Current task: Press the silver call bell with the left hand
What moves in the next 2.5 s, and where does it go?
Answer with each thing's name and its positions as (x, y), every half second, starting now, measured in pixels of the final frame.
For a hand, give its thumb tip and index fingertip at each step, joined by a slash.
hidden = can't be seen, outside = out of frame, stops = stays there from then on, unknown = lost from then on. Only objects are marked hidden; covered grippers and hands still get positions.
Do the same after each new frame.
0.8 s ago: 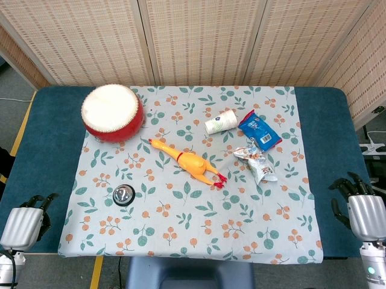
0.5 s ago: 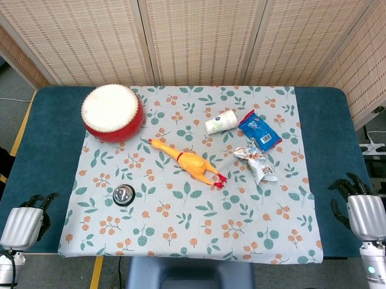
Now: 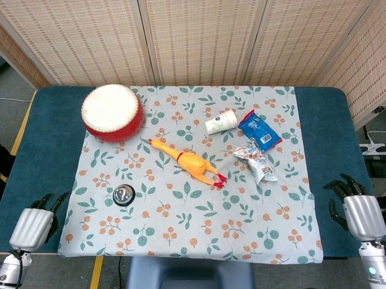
left robot hand: (54, 217)/(69, 193) (79, 208)/(96, 185) (103, 196)/(117, 175) (111, 202)/(124, 181) (112, 205)/(124, 184) (110, 204)/(124, 184)
right robot hand: (331, 200)/(323, 187) (343, 200)/(327, 180) (344, 200)/(327, 180) (344, 201)/(326, 182) (341, 202)/(323, 182) (341, 201)/(323, 182)

